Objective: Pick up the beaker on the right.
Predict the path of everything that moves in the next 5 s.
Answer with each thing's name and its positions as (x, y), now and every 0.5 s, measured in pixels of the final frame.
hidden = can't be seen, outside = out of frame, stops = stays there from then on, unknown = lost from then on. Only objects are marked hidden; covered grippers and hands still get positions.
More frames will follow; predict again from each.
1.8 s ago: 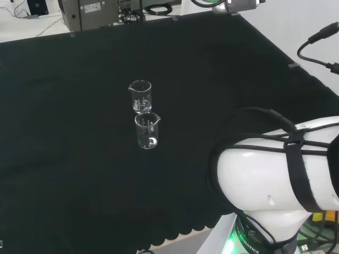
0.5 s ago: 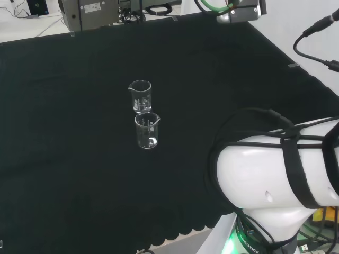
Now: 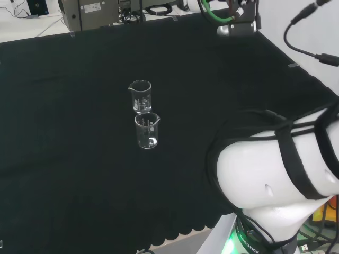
robot's hand: outside (179, 23) (181, 44) (178, 46) (157, 71) (154, 76) (151, 81) (147, 85) (143, 87) (141, 86) (136, 87)

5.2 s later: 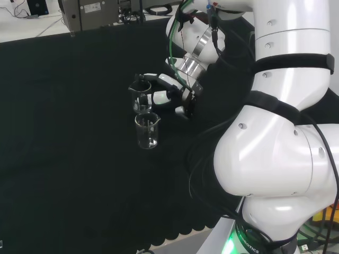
clear glass beaker with liquid: (141, 97) (139, 97) (137, 97) (137, 96) (137, 96) (134, 96) (134, 94) (140, 84) (146, 74) (156, 72) (169, 75)
robot's hand: (136, 88) (136, 93) (135, 93) (133, 91) (133, 91) (129, 92) (127, 90) (131, 81) (137, 66) (151, 66) (163, 70)

